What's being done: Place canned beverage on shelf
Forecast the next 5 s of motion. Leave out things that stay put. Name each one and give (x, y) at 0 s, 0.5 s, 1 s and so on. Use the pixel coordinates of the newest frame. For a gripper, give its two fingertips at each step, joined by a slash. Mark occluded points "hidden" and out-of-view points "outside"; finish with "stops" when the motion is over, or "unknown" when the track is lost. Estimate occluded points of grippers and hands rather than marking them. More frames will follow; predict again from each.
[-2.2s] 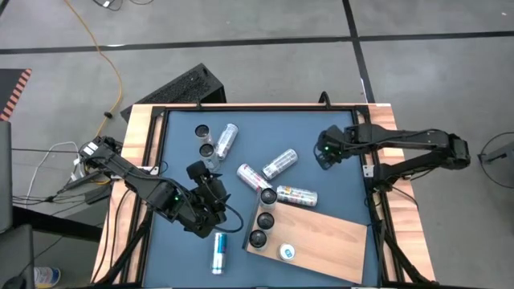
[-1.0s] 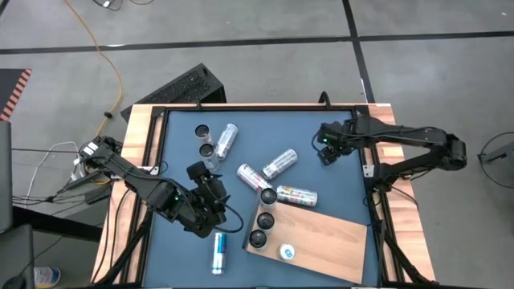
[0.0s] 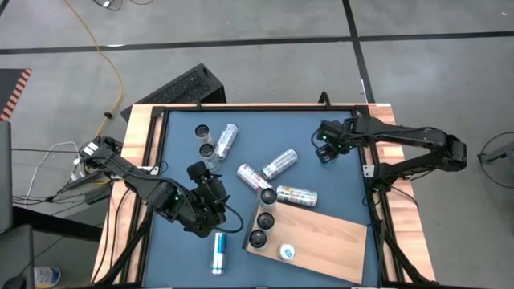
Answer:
blue and silver can: hidden hidden (320, 174) hidden hidden (300, 222) (298, 224) (305, 211) (307, 208) (304, 215) hidden
robot's right gripper: (329, 152)/(337, 147) (328, 157)/(335, 151) (325, 160)/(330, 152) (323, 200)/(322, 189) (306, 225)/(300, 215) (304, 225)/(297, 216) (304, 226)/(296, 217) (304, 217)/(296, 208) (311, 202)/(304, 192) (309, 222)/(301, 214) (304, 232)/(295, 225)

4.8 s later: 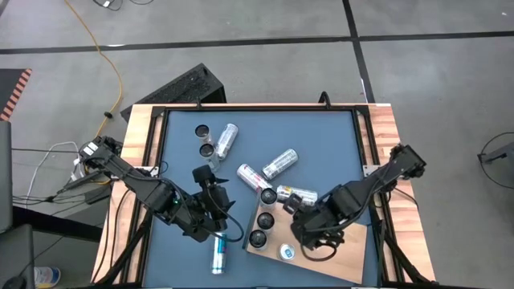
robot's left gripper: (230, 181)/(236, 201) (231, 181)/(236, 201) (231, 181)/(236, 201) (231, 181)/(236, 201) (230, 181)/(236, 201) (230, 181)/(236, 201) (230, 181)/(236, 201) (230, 181)/(236, 201) (226, 179)/(232, 199) (202, 199)/(213, 213) (203, 226)/(216, 239)
robot's right gripper: (306, 230)/(297, 223) (301, 235)/(291, 228) (300, 233)/(290, 226) (298, 233)/(288, 227) (296, 233)/(285, 226) (297, 233)/(284, 225) (297, 233)/(284, 225) (299, 234)/(282, 224) (310, 225)/(298, 208) (307, 185)/(308, 166) (311, 178)/(312, 160)

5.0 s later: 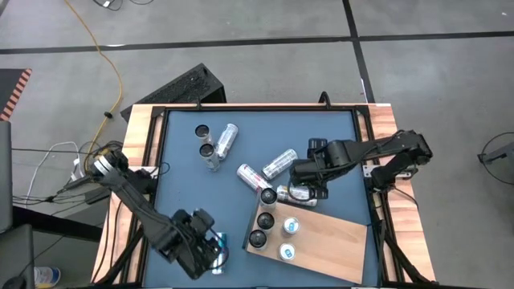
blue and silver can: (219, 253) (219, 253) (219, 253) (220, 253) (221, 252) (220, 248) (214, 229) (223, 222) (237, 218) (239, 219) (242, 217)
robot's left gripper: (203, 226)/(216, 239) (213, 243)/(226, 250) (213, 247)/(227, 255) (215, 247)/(228, 255) (218, 246)/(228, 254) (220, 244)/(229, 253) (214, 227)/(220, 239) (223, 208)/(228, 225) (239, 210)/(242, 228) (241, 211)/(244, 229) (244, 209)/(246, 226)
robot's right gripper: (311, 178)/(312, 160) (316, 183)/(316, 165) (312, 194)/(313, 176) (310, 202)/(312, 184) (305, 204)/(306, 185) (301, 208)/(300, 189) (294, 211)/(291, 190) (277, 217)/(270, 191) (263, 228)/(256, 203) stops

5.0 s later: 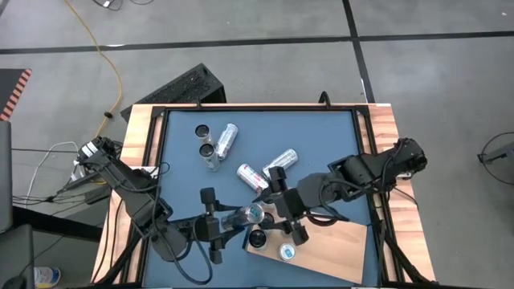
blue and silver can: (242, 217) (243, 214) (244, 212) (243, 212) (243, 214) (255, 210) (296, 182) (296, 182) (299, 193) (303, 200) (299, 203)
robot's left gripper: (244, 209)/(246, 226) (244, 206)/(247, 224) (245, 204)/(248, 221) (243, 203)/(245, 220) (243, 206)/(245, 223) (243, 205)/(245, 226) (241, 205)/(243, 228) (232, 204)/(236, 225) (226, 211)/(230, 233) stops
robot's right gripper: (261, 226)/(253, 202) (258, 217)/(251, 193) (252, 221)/(246, 198) (251, 220)/(245, 198) (253, 220)/(249, 202) (258, 218)/(255, 204) (288, 191)/(288, 177) (291, 182)/(296, 171) (299, 192)/(305, 182) (310, 192)/(317, 183) (299, 200)/(304, 190)

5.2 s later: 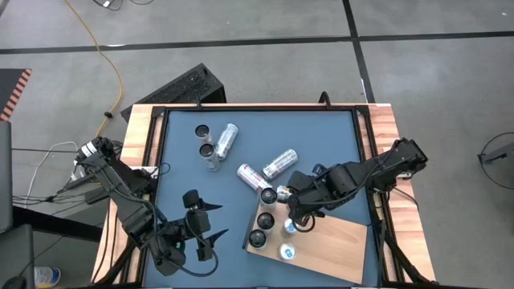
robot's left gripper: (224, 208)/(229, 230) (224, 208)/(229, 230) (224, 208)/(229, 229) (224, 208)/(228, 230) (224, 208)/(229, 229) (224, 207)/(229, 229) (224, 207)/(229, 229) (223, 208)/(228, 229) (217, 237)/(218, 263) (216, 240)/(218, 266) (217, 234)/(221, 259)
robot's right gripper: (296, 200)/(302, 190) (295, 202)/(301, 192) (293, 204)/(299, 194) (293, 209)/(297, 198) (292, 210)/(297, 199) (291, 214)/(297, 200) (289, 216)/(294, 201) (291, 225)/(293, 208) (306, 263)/(310, 244) (307, 251)/(309, 246) (296, 235)/(296, 235)

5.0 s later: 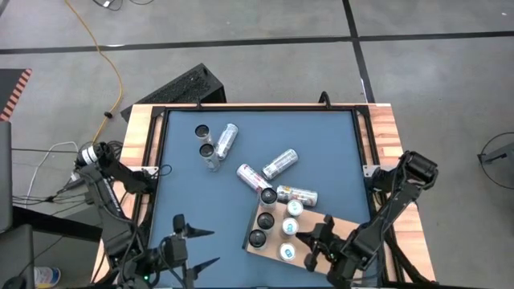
robot's right gripper: (296, 235)/(296, 235) (300, 245)/(300, 245) (296, 251)/(296, 251) (292, 247)/(292, 247) (296, 249)/(296, 249) (296, 234)/(296, 234) (292, 233)/(292, 233) (309, 221)/(309, 221) (303, 212)/(303, 212) (296, 216)/(296, 216) (301, 242)/(301, 242)

